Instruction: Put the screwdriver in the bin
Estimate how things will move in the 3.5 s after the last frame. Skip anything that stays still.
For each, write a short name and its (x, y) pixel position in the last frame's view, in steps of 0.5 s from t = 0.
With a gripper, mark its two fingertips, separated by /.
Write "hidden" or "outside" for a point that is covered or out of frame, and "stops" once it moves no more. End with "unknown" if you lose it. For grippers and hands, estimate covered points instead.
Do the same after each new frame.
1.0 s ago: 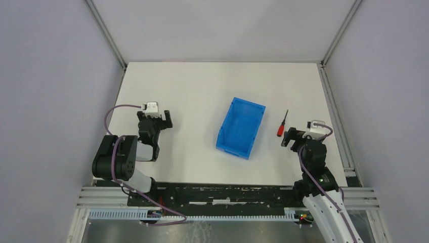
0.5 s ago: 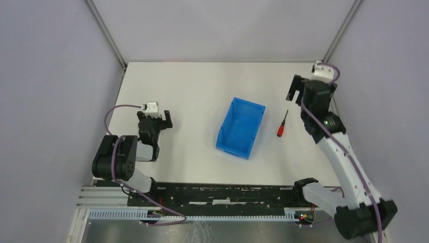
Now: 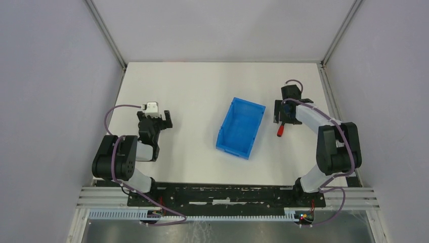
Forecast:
red-handled screwdriver: (283, 124) (284, 124) (279, 94) (247, 113) (241, 126) (237, 130) stops
right gripper: (276, 122)/(291, 124) (281, 128)/(286, 128) (277, 102)/(282, 103) (246, 121)/(251, 121) (240, 132)/(244, 132) (234, 131)/(246, 132) (240, 123)/(253, 122) (270, 144)/(282, 145)

